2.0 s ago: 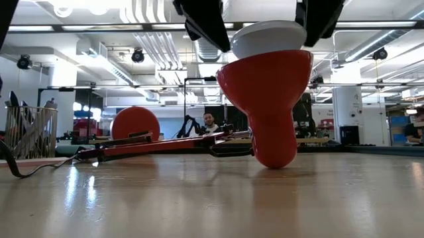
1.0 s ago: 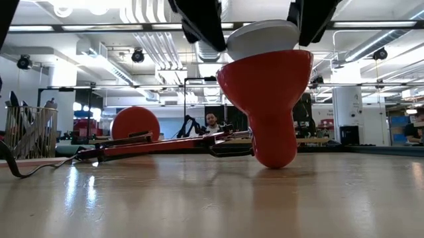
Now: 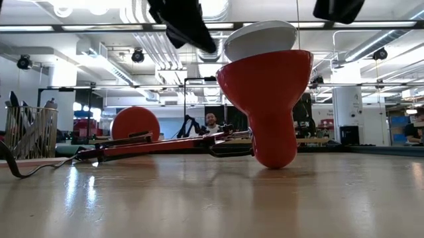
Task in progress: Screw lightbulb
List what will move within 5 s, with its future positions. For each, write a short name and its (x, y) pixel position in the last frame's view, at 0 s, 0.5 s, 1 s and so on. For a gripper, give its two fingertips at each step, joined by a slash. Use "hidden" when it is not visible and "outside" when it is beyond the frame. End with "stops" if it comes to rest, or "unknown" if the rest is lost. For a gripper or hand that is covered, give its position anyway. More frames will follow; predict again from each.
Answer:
white light bulb: (265, 61) (265, 61) (266, 61) (267, 60) (268, 59) (267, 59) (265, 59) (264, 58) (259, 58) (252, 58) (248, 52)
robot's left gripper: (203, 65)/(203, 65) (211, 70)/(211, 70) (222, 58)/(222, 58) (198, 66)/(198, 66) (225, 53)/(225, 53) (202, 66)/(202, 66) (226, 49)/(226, 49) (209, 57)/(209, 57) (214, 27)/(214, 27) (190, 72)/(190, 72) (188, 67)/(188, 67)
robot's right gripper: (353, 17)/(353, 17) (314, 36)/(314, 36) (301, 44)/(301, 44) (304, 56)/(304, 56) (307, 46)/(307, 46) (328, 53)/(328, 53) (310, 40)/(310, 40) (308, 30)/(308, 30) (294, 46)/(294, 46) (313, 29)/(313, 29) (297, 34)/(287, 47)

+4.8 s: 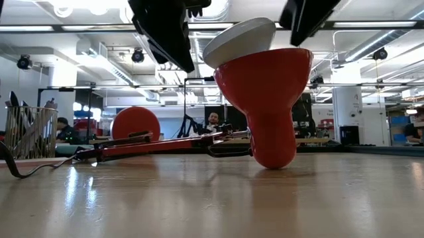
white light bulb: (252, 58) (241, 45) (233, 34) (239, 21) (253, 19) (291, 72) (329, 125) (335, 138) (334, 139) (331, 139) (329, 139)
robot's left gripper: (188, 73)/(188, 73) (188, 66)/(188, 66) (190, 62)/(190, 62) (202, 58)/(202, 58) (218, 7)/(218, 7) outside outside outside outside outside outside
robot's right gripper: (312, 32)/(310, 36) (261, 66)/(250, 77) (227, 32)/(227, 47) (240, 43)/(239, 55) (254, 20)/(254, 28) (285, 63)/(291, 66) (323, 129)/(335, 129) (333, 145)/(350, 143) (313, 93)/(336, 98) (295, 39)/(305, 55) (299, 26)/(302, 44)

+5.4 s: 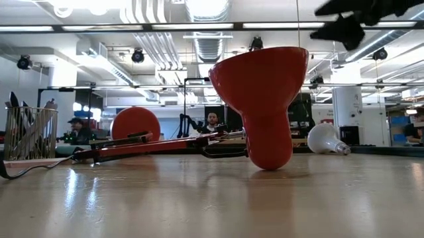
robot's left gripper: outside outside outside outside outside (131, 0)/(131, 0) (112, 5)/(112, 5) (102, 30)/(102, 30) (102, 42)/(102, 42) (102, 43)/(102, 43) (103, 64)/(103, 64)
robot's right gripper: (320, 2)/(312, 26) outside outside outside outside outside outside outside/(344, 13) outside/(348, 16) (352, 10)/(331, 37) (328, 63)/(323, 81)

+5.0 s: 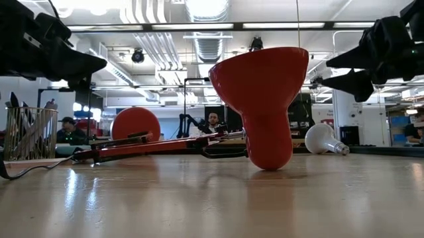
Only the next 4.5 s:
robot's left gripper: (103, 64)/(103, 64) (107, 73)/(107, 73) (109, 71)/(109, 71) (99, 49)/(99, 49) (96, 42)/(96, 42) (95, 45)/(95, 45) (97, 66)/(97, 66) (97, 85)/(97, 85) (96, 100)/(96, 100) (94, 109)/(94, 109)
robot's right gripper: (328, 63)/(323, 81) (327, 69)/(322, 85) stops

